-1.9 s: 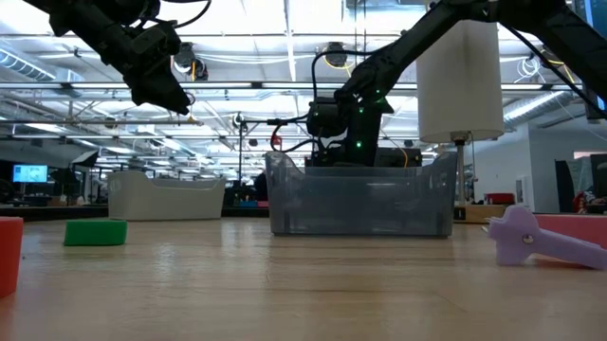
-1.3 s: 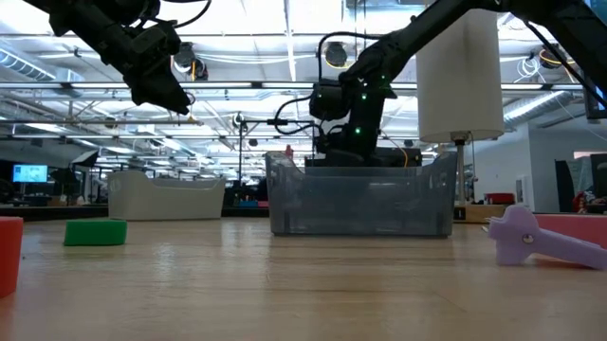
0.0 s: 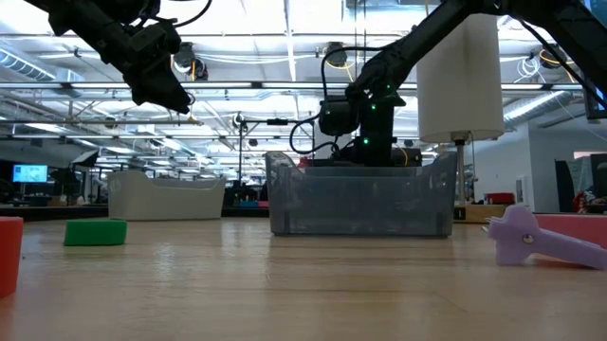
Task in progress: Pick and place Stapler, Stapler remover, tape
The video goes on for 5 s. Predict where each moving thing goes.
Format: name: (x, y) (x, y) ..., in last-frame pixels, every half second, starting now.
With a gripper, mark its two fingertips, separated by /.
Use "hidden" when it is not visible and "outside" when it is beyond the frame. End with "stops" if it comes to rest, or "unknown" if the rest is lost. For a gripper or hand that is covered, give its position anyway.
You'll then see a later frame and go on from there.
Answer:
small green staple remover: hidden hidden hidden hidden hidden hidden (259, 53) (258, 54) (254, 53) (248, 43) (246, 39)
robot's left gripper: (189, 110)/(191, 103) (189, 110)/(191, 103) (189, 110)/(191, 103) (189, 110)/(191, 103) (190, 108)/(191, 100) (204, 93)/(205, 80) (231, 90)/(232, 76) (245, 70)/(244, 43) (249, 61)/(247, 31) (253, 49)/(250, 17) (256, 54)/(254, 25)
robot's right gripper: (365, 216)/(384, 214) (364, 216)/(387, 215) (366, 216)/(385, 216) (371, 216)/(380, 216) (340, 199)/(347, 202) (277, 86)/(281, 93) (257, 46)/(259, 54) (256, 46)/(259, 55) (250, 44)/(253, 53) (246, 34)/(248, 43) (243, 30)/(246, 39)

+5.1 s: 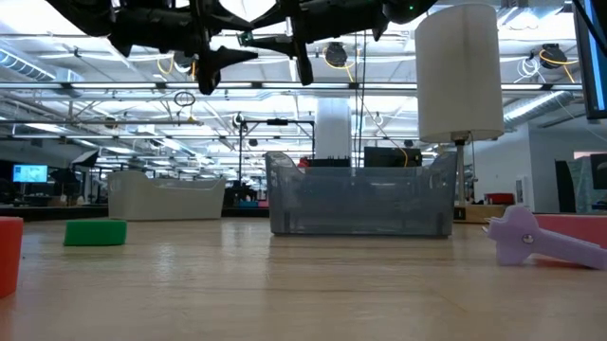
small green staple remover: (246, 39) (246, 38) (225, 82) (188, 154) (191, 182) hidden hidden hidden hidden hidden hidden
robot's left gripper: (257, 51)/(255, 27) (255, 38)/(254, 29) (233, 87)/(234, 78) (181, 159)/(186, 157) (196, 184)/(200, 183) (198, 191)/(203, 191) (198, 186)/(205, 186) (185, 128)/(188, 120) (155, 97)/(149, 87) (164, 120)/(156, 109) (156, 167)/(149, 158)
robot's right gripper: (243, 30)/(246, 39) (242, 27)/(246, 39) (243, 27)/(248, 46) (244, 29)/(249, 48) (244, 29)/(250, 49) (244, 29)/(250, 49) (244, 29)/(250, 49) (250, 32)/(254, 54) (264, 38)/(267, 58) (339, 29)/(338, 48) (406, 45)/(401, 64)

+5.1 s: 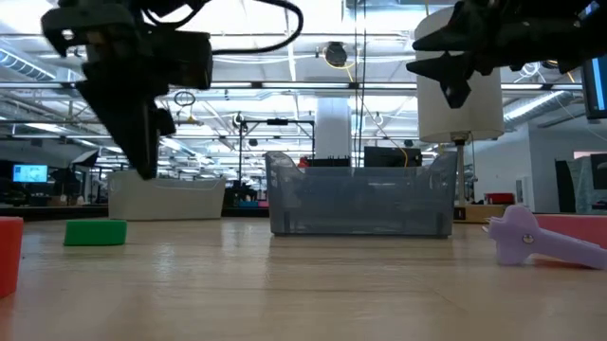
green rectangular stapler: (96, 232) (96, 232) (96, 232) (96, 232) (96, 232) (98, 232) (132, 206) (175, 169) hidden hidden hidden
robot's left gripper: (148, 175)/(140, 166) (101, 206)/(91, 199) (110, 207)/(95, 194) (113, 212)/(94, 199) (102, 242)/(76, 234) (99, 256)/(81, 256) (128, 226)/(124, 225) (194, 141)/(196, 141) (202, 153)/(205, 153) (208, 190)/(211, 191) (206, 192)/(210, 193)

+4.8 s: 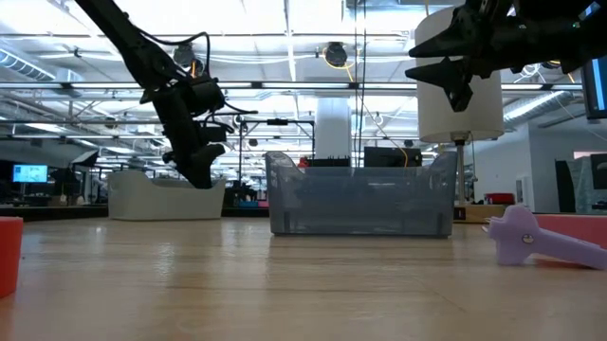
robot's left gripper: (207, 192)/(210, 193) (206, 193)/(210, 193) (203, 188)/(208, 188) (202, 167)/(215, 166) (209, 105)/(218, 93) (194, 84)/(203, 66) (197, 66)/(201, 43) (200, 73)/(202, 49) (184, 78)/(184, 52) stops
robot's right gripper: (407, 56)/(405, 74) (408, 55)/(405, 74) (408, 55)/(405, 74) (408, 55)/(405, 73) (407, 53)/(405, 74) (407, 53)/(406, 74) (409, 51)/(406, 72) (434, 20)/(423, 45) (514, 33)/(501, 62) (596, 131)/(582, 150) (582, 188)/(571, 196)

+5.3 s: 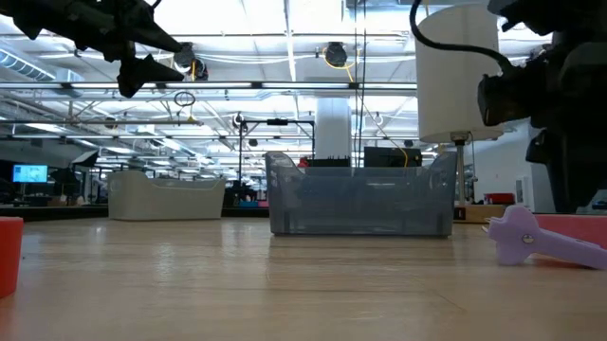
red tape roll: (579, 235) (579, 235) (579, 235) (581, 230) (520, 142) (402, 19) (333, 3) (294, 9) (286, 16) stops
robot's left gripper: (184, 76)/(183, 50) (183, 76)/(183, 51) (183, 77)/(183, 51) (183, 77)/(183, 51) (182, 77)/(184, 49) (210, 36)/(204, 3) (249, 22)/outside (266, 16)/outside (276, 8)/outside (293, 14)/outside (298, 3)/outside
robot's right gripper: (571, 206)/(562, 214) (581, 242)/(574, 251) (583, 237)/(575, 248) (593, 247)/(590, 253) (577, 165)/(575, 171) (392, 40)/(392, 46) (323, 8)/(323, 14) (292, 26)/(293, 31) (288, 33)/(288, 37) (288, 36)/(289, 40) (288, 40)/(289, 44)

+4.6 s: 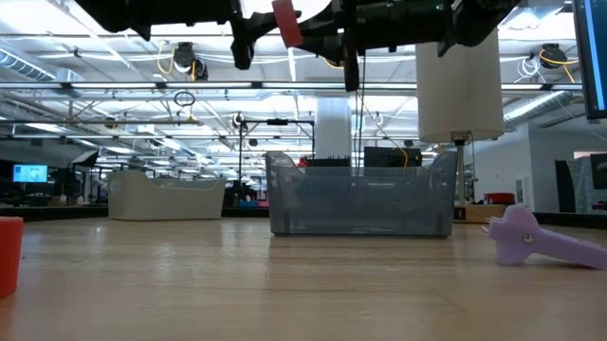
red tape roll: (286, 19) (285, 19) (246, 46) (139, 58) (13, 50) hidden hidden hidden hidden hidden hidden
robot's left gripper: (299, 8)/outside (297, 4)/outside (282, 12)/(281, 5) (177, 51)/(178, 44) outside outside outside outside outside outside outside
robot's right gripper: (288, 38)/(289, 42) (288, 40)/(289, 45) (287, 27)/(288, 44) (295, 17)/(293, 40) (295, 28)/(293, 48) (295, 32)/(294, 52) stops

